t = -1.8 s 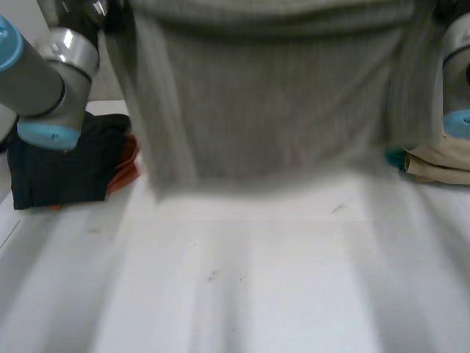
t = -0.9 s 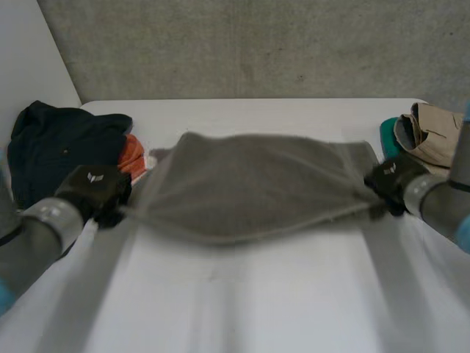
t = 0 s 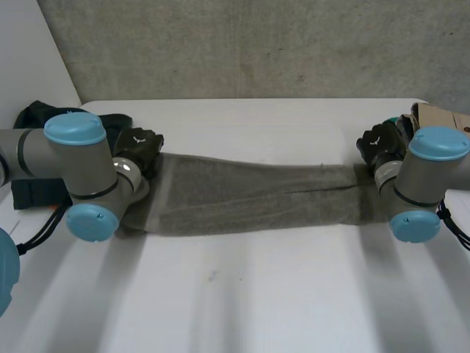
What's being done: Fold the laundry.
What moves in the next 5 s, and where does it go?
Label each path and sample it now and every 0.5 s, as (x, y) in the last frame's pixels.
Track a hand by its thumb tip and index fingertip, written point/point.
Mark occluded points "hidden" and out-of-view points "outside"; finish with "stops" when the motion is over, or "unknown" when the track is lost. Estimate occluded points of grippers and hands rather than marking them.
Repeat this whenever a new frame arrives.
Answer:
grey towel: (261, 198) (266, 198) (268, 199) (310, 209) (290, 212) (270, 212) (271, 214) (271, 217) (272, 220) stops
left robot hand: (152, 174)/(161, 152) (148, 198)/(162, 146) (148, 207)/(164, 145) (144, 206)/(161, 141) (148, 200)/(166, 131) (218, 211)/(244, 144) (233, 207)/(258, 139) (208, 192)/(227, 120) (184, 177)/(197, 101) (229, 217)/(239, 148) (241, 213)/(262, 142)
right robot hand: (371, 168)/(361, 152) (396, 206)/(379, 167) (403, 214)/(388, 187) (445, 183)/(437, 163) (297, 197)/(288, 173) (298, 239)/(277, 186) (313, 248)/(287, 186) (279, 242)/(255, 185) (245, 236)/(223, 184) (299, 230)/(275, 167) (314, 232)/(289, 167)

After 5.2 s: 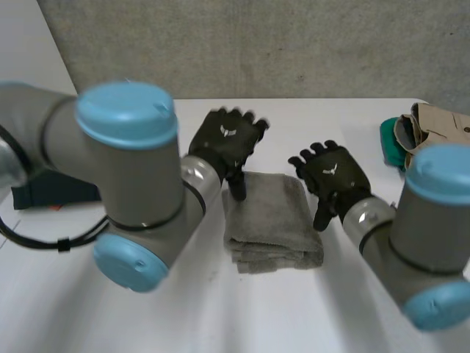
grey towel: (273, 222) (313, 162) (352, 101) (392, 63) (435, 115) (444, 125) stops
dark navy shorts: (67, 157) (67, 157) (67, 157) (67, 157) (67, 157) (67, 157) (67, 155) (93, 147) (194, 148) (219, 169) (224, 174)
left robot hand: (240, 199)/(267, 125) (254, 179)/(291, 98) (267, 159)/(315, 72) (280, 147)/(336, 56) (288, 166)/(344, 80) (298, 142)/(353, 40) (103, 106)/(111, 39) (95, 137)/(101, 119) (186, 130)/(201, 99) (142, 171)/(157, 116) (154, 161)/(165, 135)
right robot hand: (318, 229)/(289, 160) (346, 166)/(329, 114) (374, 103)/(369, 67) (397, 53)/(400, 29) outside outside (394, 156)/(380, 79) (361, 222)/(335, 156) (360, 217)/(336, 148) (322, 229)/(306, 159) (286, 210)/(278, 172)

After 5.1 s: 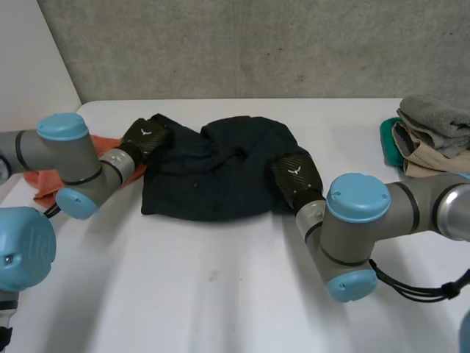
dark navy shorts: (224, 174) (257, 188) (282, 199) (277, 196) (271, 192) (267, 187) (264, 179) (261, 171) (267, 200) (268, 206) (270, 214)
left robot hand: (159, 156)/(170, 138) (172, 174)/(181, 155) (183, 193)/(191, 174) (183, 219)/(194, 197) (183, 245)/(197, 221) (182, 248)/(196, 223) (172, 160)/(183, 139) (162, 71)/(169, 54) (186, 121)/(198, 63) (200, 256)/(219, 204) (206, 290)/(219, 266)
right robot hand: (279, 205)/(272, 175) (317, 166)/(309, 118) (348, 137)/(338, 77) (351, 153)/(341, 104) (355, 169)/(344, 131) (358, 173)/(347, 146) (359, 133)/(349, 110) (360, 92)/(352, 74) (349, 140)/(327, 82) (365, 225)/(339, 183) (372, 244)/(350, 222)

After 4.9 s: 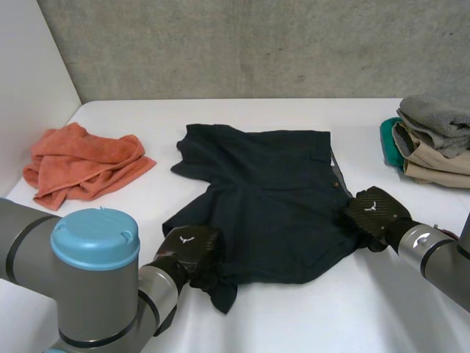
dark navy shorts: (268, 209) (278, 235) (281, 232) (273, 160) (270, 139) (274, 191) (279, 197) (281, 188) (291, 188) (275, 191) (270, 197)
left robot hand: (209, 283)/(221, 260) (195, 318)/(213, 287) (200, 208)/(214, 186) (187, 151)/(199, 132) (186, 129)/(197, 110) (202, 162)/(216, 137) (214, 153)/(231, 105) (209, 146)/(229, 82) (210, 175)/(237, 112) (204, 175)/(223, 101) (213, 177)/(231, 117)
right robot hand: (364, 241)/(343, 220) (401, 257)/(377, 232) (386, 213)/(369, 197) (364, 141)/(351, 124) (353, 120)/(343, 102) (360, 174)/(348, 156) (357, 166)/(348, 129) (375, 186)/(358, 147) (391, 199)/(378, 174) (258, 213)/(249, 184) (261, 212)/(248, 171)

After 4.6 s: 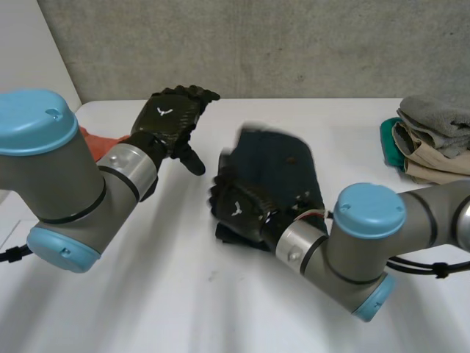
grey towel: (444, 125) (444, 125) (444, 125) (444, 125) (444, 125) (444, 125) (442, 129) (441, 133) (440, 138) stops
dark navy shorts: (270, 191) (270, 198) (269, 205) (269, 206) (266, 200) (284, 125) (337, 122) (389, 119) (442, 116) stops
left robot hand: (202, 173)/(219, 97) (216, 179)/(234, 121) (229, 184)/(249, 146) (279, 163)/(339, 85) (281, 188)/(349, 107) (277, 165)/(344, 76) (283, 169)/(351, 77) (289, 172)/(359, 77) (295, 175)/(367, 78) (219, 152)/(267, 84) (143, 130)/(167, 90)
right robot hand: (224, 217)/(216, 186) (270, 210)/(257, 167) (316, 204)/(297, 149) (300, 263)/(275, 195) (285, 235)/(278, 199) (303, 134)/(292, 107) outside outside outside outside outside

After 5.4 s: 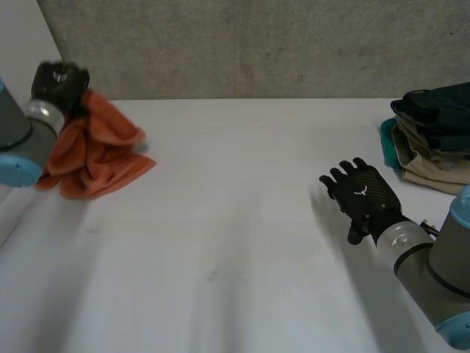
orange towel: (93, 149) (209, 174) (232, 221) (229, 214) (215, 181) (201, 149) (212, 160) (184, 118) (257, 185) (239, 40) (246, 165)
left robot hand: (82, 112)/(87, 94) (208, 148)/(217, 116) (201, 230)/(214, 187) (228, 293)/(249, 245) (226, 185)/(240, 149) (224, 77)/(230, 53) (193, 22)/(213, 9) outside (125, 152)/(128, 140) outside (150, 176)/(156, 158)
right robot hand: (352, 242)/(320, 178) (363, 228)/(337, 160) (357, 234)/(335, 165) (345, 240)/(324, 174) (291, 230)/(277, 175) (236, 219)/(230, 176) (236, 205)/(228, 182) (297, 115)/(289, 93) (343, 145)/(328, 127) outside (353, 197)/(344, 182)

